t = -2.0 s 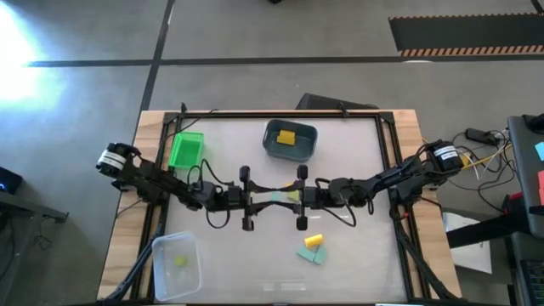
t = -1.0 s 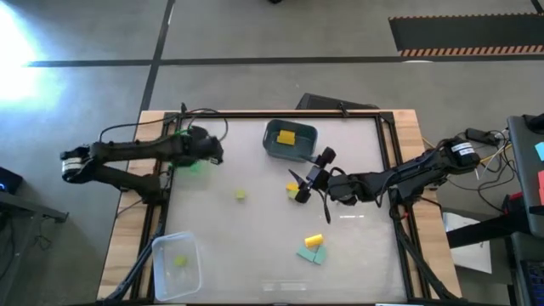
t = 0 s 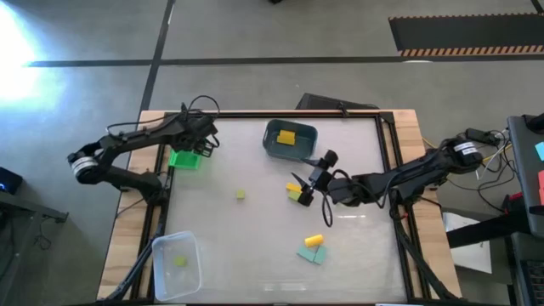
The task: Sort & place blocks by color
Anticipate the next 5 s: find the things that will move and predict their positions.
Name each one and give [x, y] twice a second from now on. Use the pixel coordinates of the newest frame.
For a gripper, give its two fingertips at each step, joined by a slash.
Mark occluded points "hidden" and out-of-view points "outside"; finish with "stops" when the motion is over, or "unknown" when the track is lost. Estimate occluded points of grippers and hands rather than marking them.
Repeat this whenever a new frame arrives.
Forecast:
long lime green block: hidden [339, 196] hidden hidden hidden hidden hidden hidden hidden [306, 181] [298, 192]
robot's left gripper: [187, 140]/[196, 144] [220, 144]/[229, 150] [237, 152]/[244, 162] [237, 151]/[243, 160] [237, 151]/[243, 160] [237, 151]/[243, 160] [237, 151]/[243, 160] [237, 151]/[243, 160] [238, 150]/[244, 160] [243, 152]/[249, 161] [272, 178]/[274, 191]
robot's right gripper: [293, 172]/[300, 160] [304, 167]/[311, 157] [327, 185]/[332, 180] [339, 198]/[346, 194] [338, 200]/[343, 196] [337, 199]/[338, 199] [333, 201]/[340, 195] [330, 201]/[338, 194] [330, 198]/[333, 195] [321, 186]/[324, 182] [290, 197]/[290, 190]

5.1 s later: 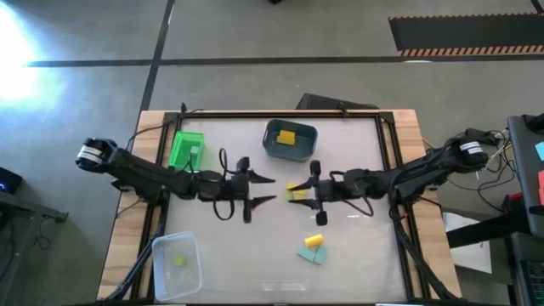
long lime green block: [296, 195] [294, 198] [285, 189] [278, 184] [275, 181] [268, 184] [246, 206] hidden hidden hidden [191, 272]
robot's left gripper: [274, 181]/[276, 193] [282, 182]/[283, 195] [282, 181]/[283, 195] [281, 177]/[283, 187] [280, 175]/[282, 182] [276, 177]/[279, 183] [238, 218]/[242, 222] [185, 257]/[191, 260] [177, 255]/[186, 260] [186, 254]/[197, 261] [217, 230]/[225, 241]
robot's right gripper: [289, 198]/[289, 191] [287, 202]/[286, 195] [281, 192]/[281, 185] [276, 187]/[276, 180] [276, 185]/[276, 176] [280, 185]/[280, 167] [293, 182]/[293, 166] [293, 180]/[293, 165] [293, 181]/[294, 166] [293, 172]/[296, 158] [299, 131]/[303, 124]

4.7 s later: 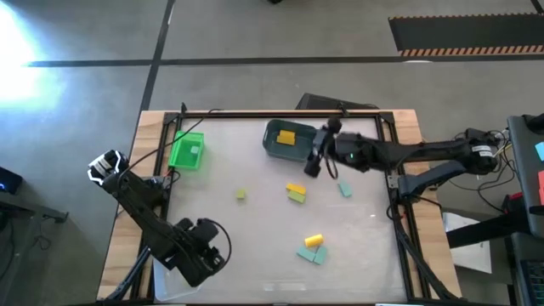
robot's left gripper: [208, 242]/[217, 251] [222, 222]/[228, 234] [230, 200]/[236, 211] [238, 200]/[237, 209] [234, 192]/[232, 202] [246, 186]/[243, 201] [247, 188]/[246, 201] [248, 190]/[247, 197] [259, 191]/[259, 199] [211, 221]/[213, 228] [183, 233]/[187, 240]
robot's right gripper: [297, 145]/[302, 134] [301, 134]/[303, 131] [324, 160]/[324, 160] [318, 175]/[318, 175] [302, 166]/[302, 166] [302, 167]/[302, 167] [302, 167]/[302, 167] [301, 167]/[301, 167] [301, 167]/[301, 167] [292, 157]/[292, 157] [274, 128]/[274, 128]

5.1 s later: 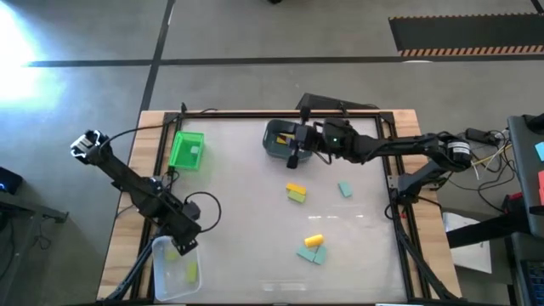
long teal block: [345, 190] [345, 190] [345, 190] hidden hidden hidden hidden hidden [303, 178] [295, 183] [294, 188]
robot's left gripper: [179, 235]/[183, 242] [170, 235]/[176, 243] [197, 229]/[201, 237] [243, 193]/[242, 204] [255, 167]/[256, 178] [254, 164]/[255, 175] [256, 162]/[258, 173] [259, 164]/[261, 175] [267, 179]/[266, 191] [282, 180]/[281, 193] [293, 178]/[293, 190]
robot's right gripper: [273, 130]/[273, 130] [281, 140]/[281, 140] [298, 151]/[298, 151] [306, 183]/[306, 183] [343, 191]/[344, 190] [343, 192]/[354, 187] [345, 193]/[355, 189] [342, 186]/[343, 185] [313, 181]/[314, 179] [296, 186]/[296, 184] [295, 190]/[295, 187]

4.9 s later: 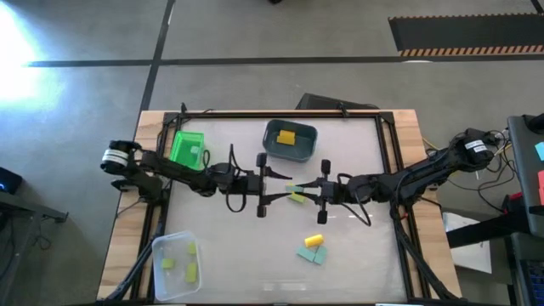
long teal block: [294, 189] [294, 188] hidden hidden hidden hidden [184, 151] stops
robot's left gripper: [291, 179]/[291, 191] [293, 184]/[293, 186] [266, 150]/[267, 152] [195, 133]/[197, 134] [191, 135]/[197, 138] [199, 139]/[204, 142] [231, 151]/[235, 157] [238, 158]/[241, 164] stops
robot's right gripper: [295, 190]/[296, 188] [295, 189]/[295, 187] [300, 173]/[305, 162] [300, 173]/[306, 161] [299, 173]/[306, 161] [299, 175]/[305, 164] [306, 185]/[313, 175] [317, 207]/[321, 197] [321, 229]/[321, 223] [313, 246]/[310, 232] [309, 242]/[308, 235]

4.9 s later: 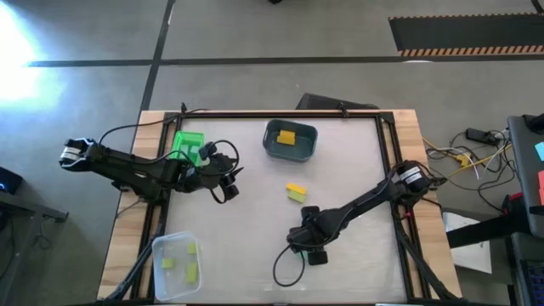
yellow cylinder block: hidden hidden hidden [294, 131] [300, 132] hidden [303, 151] stops
robot's left gripper: [239, 160]/[242, 167] [239, 160]/[242, 166] [240, 160]/[244, 166] [240, 160]/[243, 166] [240, 160]/[244, 166] [243, 163]/[247, 169] [258, 177]/[260, 184] [280, 218]/[279, 226] [293, 239]/[292, 246] [304, 245]/[302, 253] [305, 243]/[302, 257]
robot's right gripper: [310, 243]/[309, 234] [311, 228]/[310, 223] [291, 161]/[292, 156] [293, 130]/[296, 127] [294, 131]/[301, 124] [296, 149]/[301, 142] [305, 199]/[306, 192] [304, 220]/[304, 214] [308, 233]/[308, 228] [316, 231]/[316, 227] [318, 230]/[317, 226]

